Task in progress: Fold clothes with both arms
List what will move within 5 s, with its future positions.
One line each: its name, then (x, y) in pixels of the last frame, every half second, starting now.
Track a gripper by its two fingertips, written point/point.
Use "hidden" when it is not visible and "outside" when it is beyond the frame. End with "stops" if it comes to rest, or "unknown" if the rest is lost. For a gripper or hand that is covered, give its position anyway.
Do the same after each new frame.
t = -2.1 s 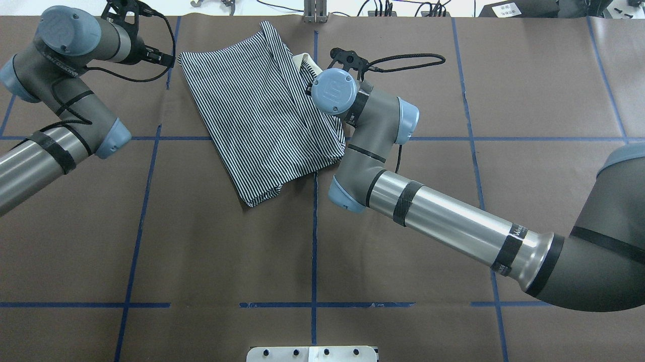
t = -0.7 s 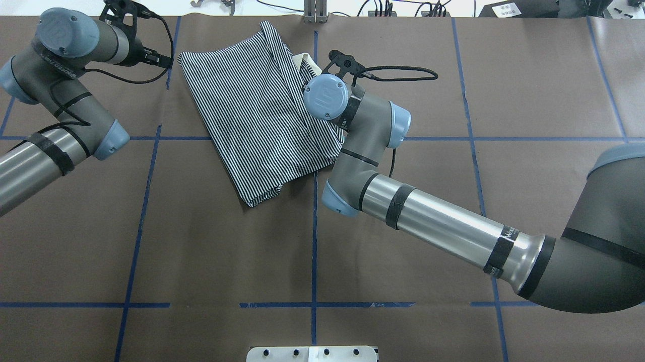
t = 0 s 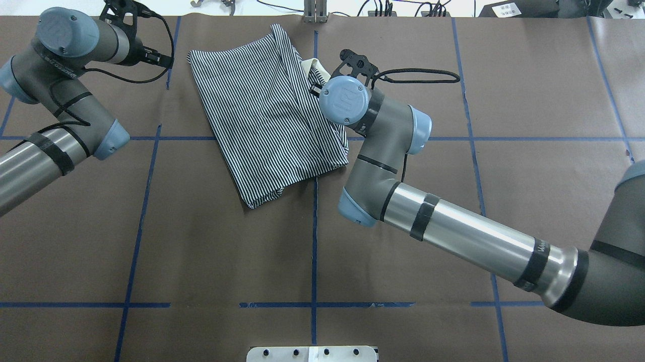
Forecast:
black-and-white striped shirt: (268, 115) (296, 129) (324, 144) stops
robot's right gripper: (332, 102)/(333, 103) (374, 132)/(375, 133) (383, 162)/(389, 165) (367, 165)/(401, 171) (360, 194)/(398, 186) (356, 219)/(389, 204) (364, 217)/(377, 209) (363, 218)/(375, 210) (361, 218)/(373, 210) (360, 216)/(367, 211) (363, 213)/(367, 210)

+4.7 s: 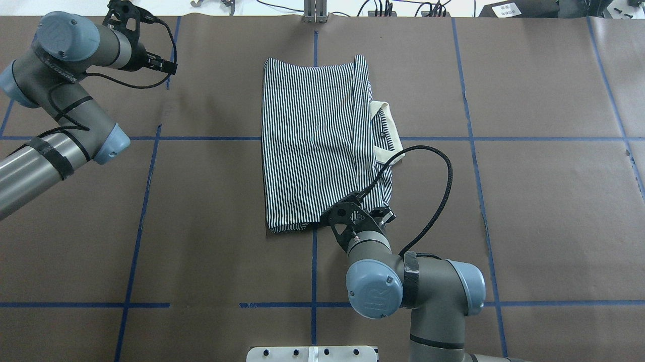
robot's left gripper: (142, 56)/(174, 68) (142, 56)/(174, 68) (142, 56)/(174, 68) (142, 56)/(174, 68) (142, 56)/(174, 68) (144, 55)/(176, 67) (147, 58)/(179, 70) (153, 63)/(183, 76) stops
robot's right gripper: (362, 214)/(367, 212) (365, 209)/(366, 209) (389, 205)/(389, 205) (420, 212)/(420, 212) (409, 213)/(428, 206) (385, 187)/(423, 173) (374, 183)/(407, 172) (385, 193)/(403, 186) (393, 201)/(406, 195) (397, 194)/(404, 191) (391, 185)/(399, 181)

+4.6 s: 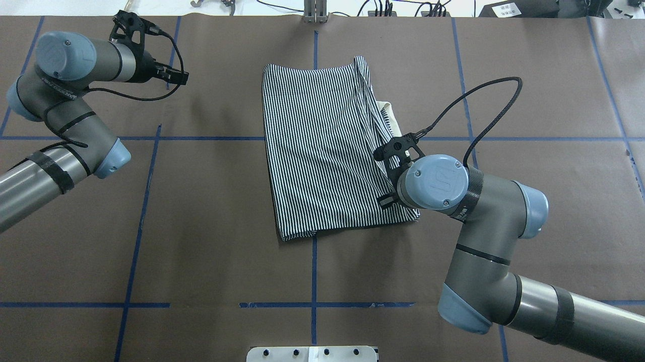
robot's left gripper: (157, 64)/(187, 76) (158, 64)/(187, 77) (158, 64)/(188, 77) (158, 64)/(188, 76) (159, 64)/(189, 77) (160, 64)/(190, 77) (186, 77)/(216, 84) (227, 147)/(260, 144) (259, 224)/(289, 211) (272, 237)/(290, 226) (276, 234)/(292, 223)
robot's right gripper: (397, 192)/(404, 189) (391, 184)/(398, 181) (393, 182)/(393, 182) (398, 181)/(398, 181) (416, 188)/(417, 188) (406, 189)/(428, 182) (408, 167)/(444, 160) (428, 159)/(460, 163) (434, 149)/(464, 160) stops

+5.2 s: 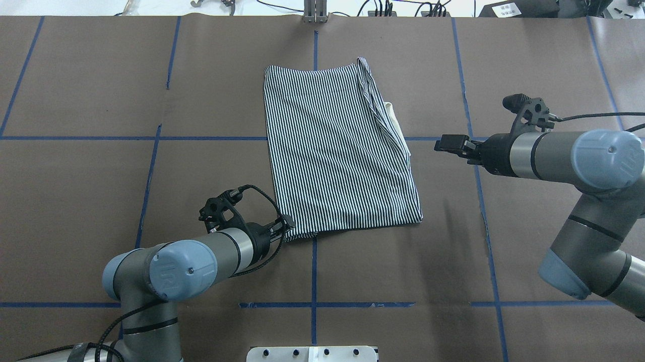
robot's left gripper: (276, 233)/(292, 222) (279, 230)/(296, 219) (281, 229)/(298, 219) (282, 229)/(298, 219) (283, 230)/(299, 219) (282, 230)/(298, 219) (284, 229)/(297, 220) (291, 225)/(292, 224) (292, 223)/(292, 223) (291, 217)/(291, 217) (290, 211)/(290, 211)
robot's right gripper: (436, 146)/(466, 159) (437, 147)/(467, 159) (438, 146)/(468, 159) (438, 146)/(468, 159) (438, 146)/(468, 159) (438, 146)/(468, 159) (438, 146)/(468, 159) (437, 146)/(468, 159) (429, 138)/(455, 157) (399, 156)/(424, 174) (382, 195)/(408, 210)

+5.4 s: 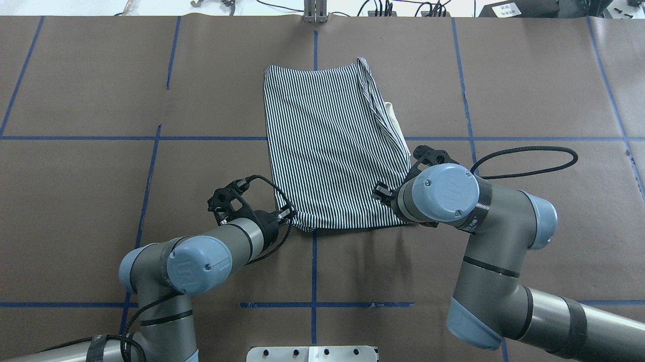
robot's right gripper: (384, 202)/(407, 214) (378, 199)/(400, 210) (376, 203)/(398, 213) (377, 205)/(398, 215) (377, 206)/(398, 216) (378, 206)/(397, 216) (378, 205)/(397, 215) (382, 205)/(393, 210) (386, 207)/(387, 207) (382, 202)/(384, 203) (394, 214)/(396, 215)

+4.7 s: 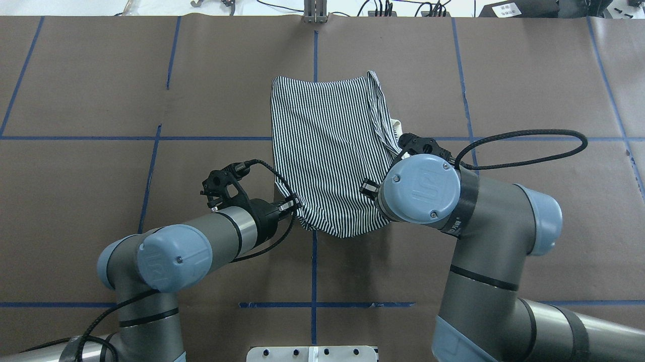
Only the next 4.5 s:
robot's left gripper: (295, 201)/(296, 201) (290, 209)/(291, 209) (288, 155)/(288, 155) (287, 105)/(288, 105) (285, 103)/(285, 103) (278, 112)/(278, 112) (268, 114)/(285, 111) (243, 116)/(277, 115) stops
robot's right gripper: (387, 204)/(388, 205) (400, 218)/(401, 219) (409, 199)/(410, 200) (404, 158)/(406, 159) (381, 138)/(383, 139) (382, 137)/(383, 138) (378, 125)/(390, 130) (347, 113)/(381, 123) (344, 134)/(382, 140) (367, 168)/(405, 173)

